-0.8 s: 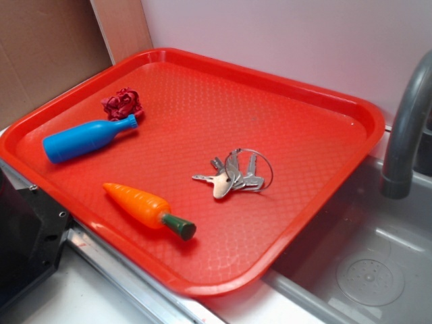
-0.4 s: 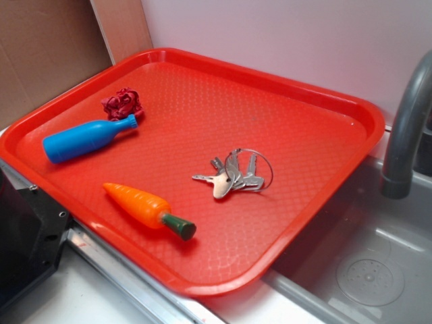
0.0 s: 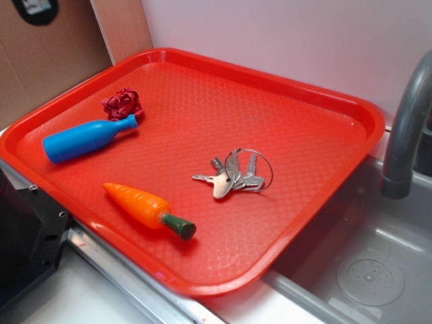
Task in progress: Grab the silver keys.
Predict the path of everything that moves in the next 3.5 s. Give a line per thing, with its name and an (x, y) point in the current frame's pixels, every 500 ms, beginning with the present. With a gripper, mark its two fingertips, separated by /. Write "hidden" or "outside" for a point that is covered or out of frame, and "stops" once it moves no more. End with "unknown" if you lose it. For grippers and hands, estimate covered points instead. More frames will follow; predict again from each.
silver keys on ring: (233, 174) (233, 174) (233, 174) (233, 174) (233, 174) (232, 175) (218, 138) (185, 80)
robot's right gripper: outside/(52, 18) (157, 34)/(143, 61) (233, 102)/(222, 135) (264, 160)/(255, 200) (259, 176)/(256, 204) (246, 177)/(245, 188) (214, 119)/(217, 129) (159, 36)/(170, 39)

